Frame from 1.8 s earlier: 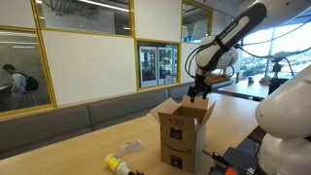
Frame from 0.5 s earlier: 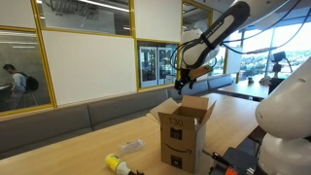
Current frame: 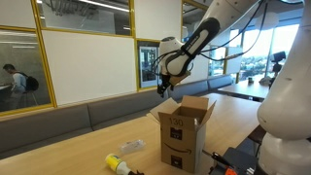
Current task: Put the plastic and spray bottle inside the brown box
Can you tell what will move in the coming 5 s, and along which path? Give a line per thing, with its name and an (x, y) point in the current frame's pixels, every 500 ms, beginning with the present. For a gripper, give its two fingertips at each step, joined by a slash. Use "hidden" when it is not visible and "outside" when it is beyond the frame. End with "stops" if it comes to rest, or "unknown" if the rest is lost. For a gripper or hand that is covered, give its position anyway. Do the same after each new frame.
clear plastic wrapper: (132, 146) (132, 146) (132, 146) (132, 146) (132, 146) (132, 146) (132, 146) (131, 145) (131, 143) (131, 128) (133, 107)
gripper: (172, 90)/(163, 97) (154, 93)/(146, 100) (140, 100)/(133, 107) (127, 115)/(121, 123) (121, 130)/(118, 139) (124, 139)/(123, 148) (130, 142)/(130, 150) (133, 145)/(133, 152) (132, 146)/(132, 148) (133, 133)/(133, 135) (134, 110)/(133, 111)

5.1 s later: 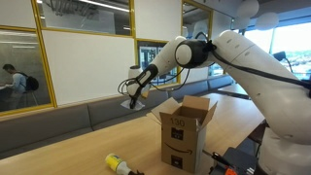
clear plastic wrapper: (133, 105) (149, 87) (170, 85) (183, 93) (193, 106) (195, 113) (196, 119) stops
gripper: (134, 107)/(134, 108) (151, 88)/(151, 90) (171, 85)/(170, 87) (185, 94)/(184, 96) (193, 108)/(192, 110) (200, 117)/(196, 119) (202, 118)/(192, 123) (197, 110)/(186, 115) (185, 94)/(175, 99) (170, 92)/(159, 97) (151, 101)/(139, 106)

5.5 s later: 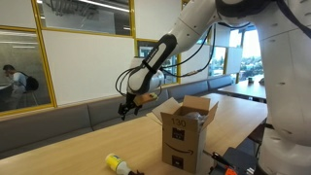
yellow and white spray bottle: (121, 167) (121, 167) (121, 167) (121, 167) (121, 167) (121, 167) (121, 167) (127, 159) (136, 132) (143, 108) (149, 87)
gripper: (135, 114)/(123, 119) (129, 128)/(117, 134) (122, 143)/(109, 151) (121, 155)/(109, 163) (123, 161)/(111, 170) (123, 166)/(111, 173) (121, 168)/(113, 173) (128, 159)/(120, 164) (136, 132)/(130, 136) (145, 107)/(139, 110) (150, 88)/(144, 90)

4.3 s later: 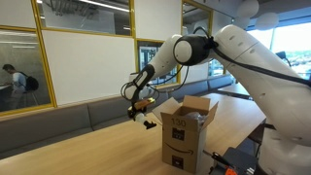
yellow and white spray bottle: (141, 118) (146, 97) (155, 83) (167, 79) (180, 82) (190, 90) (198, 100) (199, 110) (199, 116) (193, 118) (189, 120)
gripper: (141, 118)/(135, 121) (148, 95)/(142, 98) (154, 82)/(147, 85) (172, 79)/(165, 83) (187, 83)/(180, 88) (197, 90)/(190, 96) (205, 100)/(197, 106) (205, 110)/(196, 113) (206, 117)/(197, 120) (199, 120)/(190, 121) (195, 123)/(187, 124)

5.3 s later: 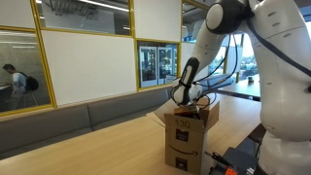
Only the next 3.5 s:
gripper: (197, 126)/(185, 128) (198, 125)/(185, 127) (196, 113)/(184, 116) (193, 96)/(181, 100) (190, 83)/(179, 86) (192, 78)/(182, 81) (196, 74)/(187, 76) (199, 75)/(189, 78)

